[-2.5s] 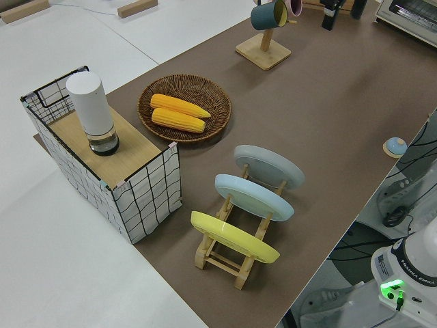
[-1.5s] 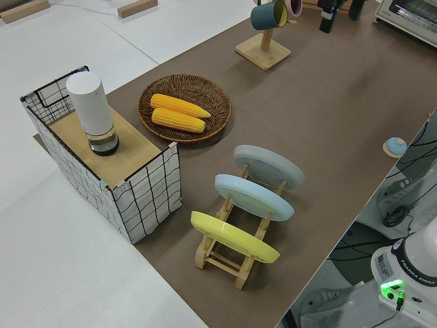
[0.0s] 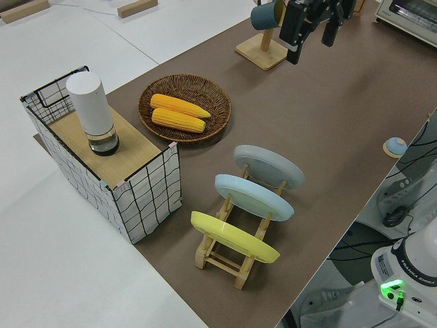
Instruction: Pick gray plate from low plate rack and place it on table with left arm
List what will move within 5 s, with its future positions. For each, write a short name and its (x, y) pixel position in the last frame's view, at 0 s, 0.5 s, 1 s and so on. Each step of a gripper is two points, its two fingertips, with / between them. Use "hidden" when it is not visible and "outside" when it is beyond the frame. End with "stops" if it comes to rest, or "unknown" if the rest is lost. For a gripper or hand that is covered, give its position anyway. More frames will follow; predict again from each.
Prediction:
gray plate: (269, 167) (269, 167) (269, 167) (269, 167) (269, 167) (269, 167) (269, 167) (270, 166) (273, 161) (282, 148) (291, 134)
black robot gripper: (292, 62)/(326, 45) (278, 80)/(312, 62) (265, 104)/(297, 87) (255, 135)/(285, 118) (252, 148)/(281, 130) (250, 161)/(277, 143) (251, 167)/(273, 152) (256, 164)/(268, 155) (263, 157)/(267, 153) (272, 142)/(276, 138) (281, 126)/(286, 122)

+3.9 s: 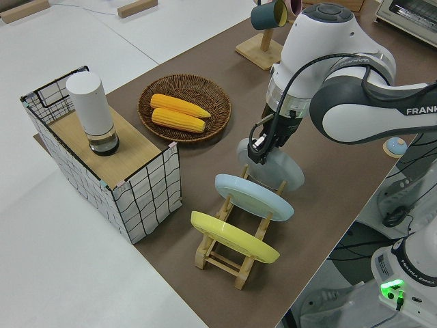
gray plate: (270, 165) (280, 151) (289, 138) (307, 122) (330, 103) (342, 97) (344, 98) hidden hidden hidden hidden
black robot gripper: (260, 161)/(264, 157) (269, 146)/(274, 142) (278, 131)/(283, 126) (294, 116)/(299, 112) (315, 102)/(320, 97) (323, 99)/(328, 95) (322, 105)/(328, 100) (322, 117)/(327, 113) (321, 130)/(325, 125) (320, 142)/(324, 138) (313, 145)/(318, 140)

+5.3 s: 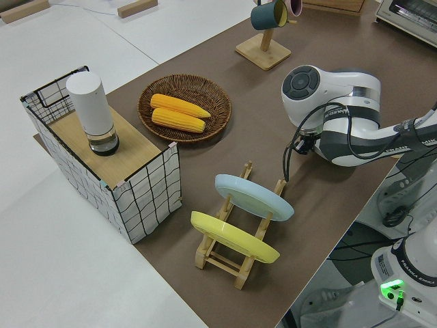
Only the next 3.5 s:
black robot gripper: (309, 146)/(314, 141) (308, 130)/(321, 118) (306, 114)/(328, 95) (307, 96)/(334, 76) (310, 76)/(338, 61) (310, 66)/(337, 54) (304, 67)/(332, 55) (301, 68)/(328, 55)

